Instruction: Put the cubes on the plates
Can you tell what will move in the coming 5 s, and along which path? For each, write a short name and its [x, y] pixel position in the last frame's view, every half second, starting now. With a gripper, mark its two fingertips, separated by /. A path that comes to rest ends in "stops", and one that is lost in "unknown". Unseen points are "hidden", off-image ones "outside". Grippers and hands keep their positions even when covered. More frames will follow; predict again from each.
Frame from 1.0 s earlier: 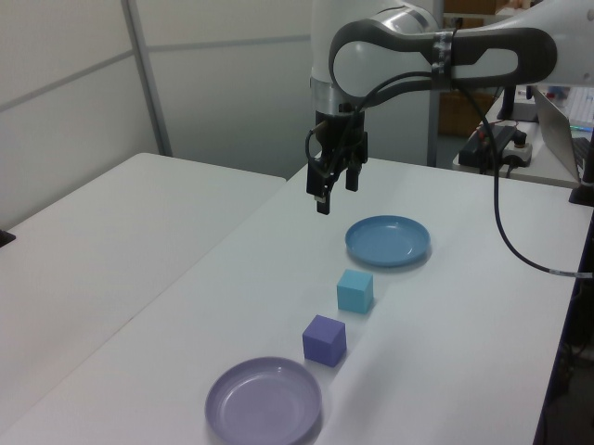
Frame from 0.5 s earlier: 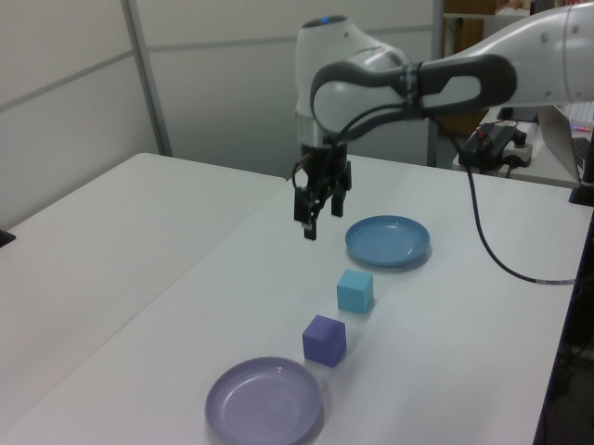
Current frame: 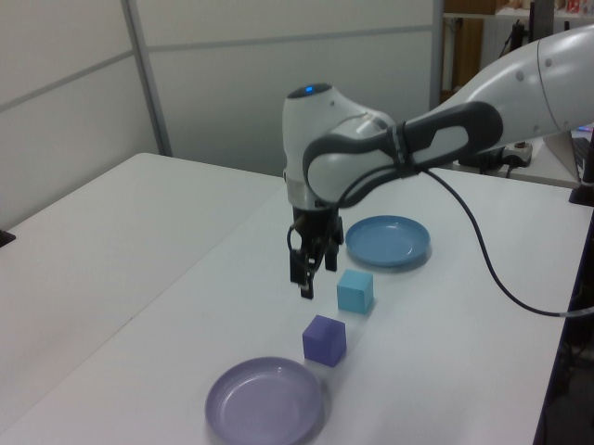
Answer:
purple cube: [325, 340] [325, 340] [325, 340] [325, 340] [325, 340] [323, 341] [306, 328] [273, 336] [266, 373] [269, 381] [270, 383]
gripper: [331, 273]/[309, 298] [343, 299]/[322, 329] [345, 307]/[324, 338] [343, 304]/[322, 335] [340, 311]/[319, 344] [334, 334]/[318, 359] [323, 316]/[309, 337] [279, 330]/[261, 352] [280, 361]/[260, 390] [282, 341]/[254, 378] [315, 275]/[284, 303]

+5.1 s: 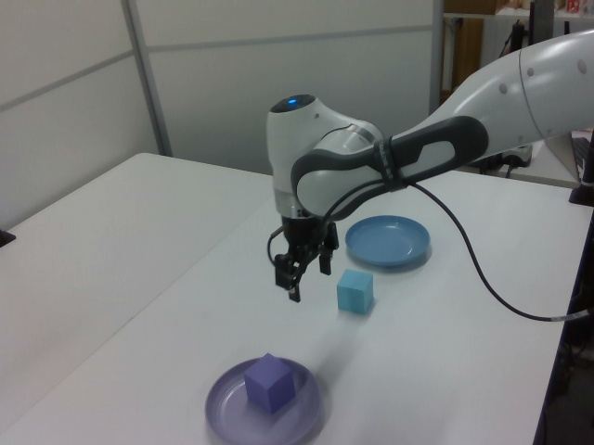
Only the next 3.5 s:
light blue cube: [355, 291] [355, 291] [357, 291] [353, 284] [368, 247] [381, 229] [380, 235] [379, 236]
gripper: [324, 275]/[295, 300] [355, 256]/[329, 280] [367, 268]/[345, 295] [369, 275]/[355, 293] [364, 229]/[349, 242] [398, 216]/[385, 228] [396, 217]/[379, 231] [387, 195]/[362, 212]

